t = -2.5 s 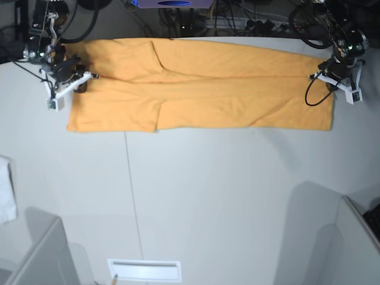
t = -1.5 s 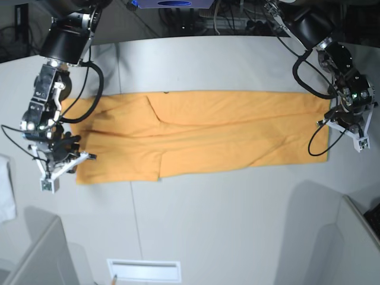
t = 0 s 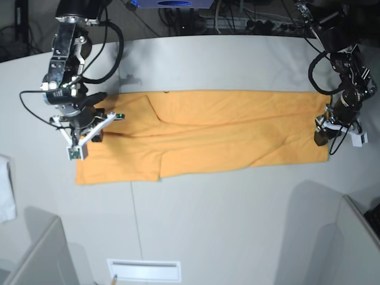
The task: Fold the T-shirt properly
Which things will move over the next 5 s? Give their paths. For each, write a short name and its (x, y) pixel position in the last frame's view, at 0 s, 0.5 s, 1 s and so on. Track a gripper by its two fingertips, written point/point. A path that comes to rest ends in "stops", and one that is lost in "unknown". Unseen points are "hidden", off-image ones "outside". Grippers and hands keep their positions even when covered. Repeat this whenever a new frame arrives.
orange T-shirt: (196, 133) (209, 133) (218, 133) (200, 135) (192, 136) (187, 136) (183, 136) stops
robot's left gripper: (328, 134)/(316, 141) (332, 133)/(330, 134) (345, 136)/(343, 137) (288, 148)/(285, 148) (235, 152)/(232, 152) (215, 150)/(212, 149) (206, 145)/(204, 144) (206, 149)/(204, 149) (202, 154)/(185, 150) (234, 154)/(231, 154) (332, 113)/(332, 113)
robot's right gripper: (98, 144)/(98, 144) (98, 144)/(98, 144) (98, 144)/(98, 144) (98, 147)/(98, 147) (98, 147)/(98, 147) (98, 148)/(98, 148) (98, 147)/(98, 147) (98, 148)/(97, 148) (97, 148)/(97, 148) (99, 155)/(90, 152) (83, 165)/(70, 150)

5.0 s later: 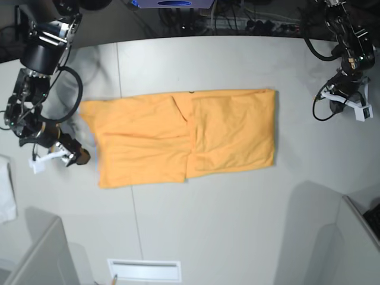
orange T-shirt: (183, 136) (183, 136) (183, 136) (182, 137) (175, 140) (190, 140) (206, 141) (219, 141) (227, 140) (231, 140) (232, 140)
robot's left gripper: (332, 113)/(332, 113) (317, 111)/(317, 111) (286, 125)/(286, 125) (265, 133)/(265, 133) (248, 144)/(248, 144) (272, 146)/(272, 146) (283, 135)/(283, 135) (290, 133)/(290, 133) (305, 119)/(305, 119) (324, 112)/(324, 112) (332, 114)/(332, 114)
robot's right gripper: (83, 165)/(70, 150) (101, 157)/(86, 148) (128, 150)/(112, 143) (128, 147)/(119, 143) (114, 148)/(112, 147) (126, 161)/(125, 160) (170, 166)/(169, 166) (209, 167)/(207, 167) (231, 161)/(229, 161) (238, 154)/(236, 155) (250, 152)/(222, 161)

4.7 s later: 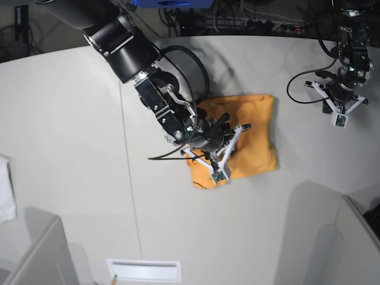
robot's left gripper: (323, 111)/(323, 111) (342, 113)/(342, 113) (354, 112)/(353, 112) (350, 112)/(350, 112) (353, 112)/(353, 112) (370, 112)/(370, 112) (373, 106)/(373, 106) (373, 106)/(373, 106) (373, 109)/(373, 109) (355, 108)/(355, 108) (349, 108)/(349, 108)
robot's right gripper: (233, 155)/(231, 155) (256, 156)/(227, 165) (274, 144)/(247, 158) (290, 127)/(265, 141) (304, 157)/(284, 170) (210, 165)/(210, 165) (214, 158)/(214, 158) (253, 161)/(252, 161) (301, 156)/(301, 156) (251, 174)/(250, 174) (262, 167)/(262, 167)

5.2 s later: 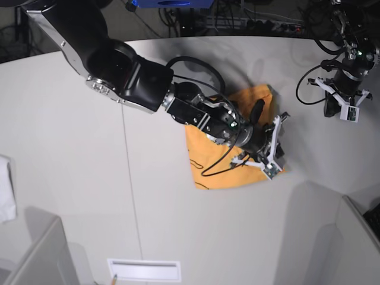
orange T-shirt: (233, 138) (233, 138) (233, 138) (233, 138) (234, 137) (207, 121) (192, 114) (193, 108) (192, 108) (186, 111) (186, 117)
robot's left gripper: (326, 115)/(326, 115) (303, 114)/(303, 114) (313, 126)/(291, 128) (282, 133)/(264, 139) (269, 132)/(267, 133) (240, 135)/(238, 134) (217, 139)/(215, 136) (199, 140)/(199, 136) (195, 139)/(195, 136) (190, 145)/(189, 142) (189, 148)/(189, 144)
robot's right gripper: (281, 159)/(281, 159) (216, 192)/(216, 192) (168, 183)/(167, 183) (165, 174)/(165, 174) (157, 171)/(157, 171) (86, 152)/(85, 152) (53, 118)/(53, 118) (54, 106)/(53, 106) (56, 103)/(56, 103) stops

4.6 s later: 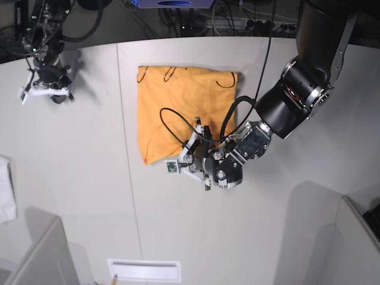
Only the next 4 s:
orange T-shirt: (185, 111) (187, 118) (188, 123) stops
robot's left gripper: (190, 145)/(189, 142) (189, 149)/(188, 146) (185, 179)/(183, 161) (188, 207)/(185, 195) (238, 134)/(238, 134) (228, 47)/(227, 47) outside outside outside
robot's right gripper: (56, 104)/(56, 104) (57, 104)/(57, 104) (57, 104)/(57, 104) (61, 106)/(61, 106) (79, 105)/(79, 105) (80, 57)/(80, 57) (129, 3)/(128, 4) outside (142, 8)/(141, 8)

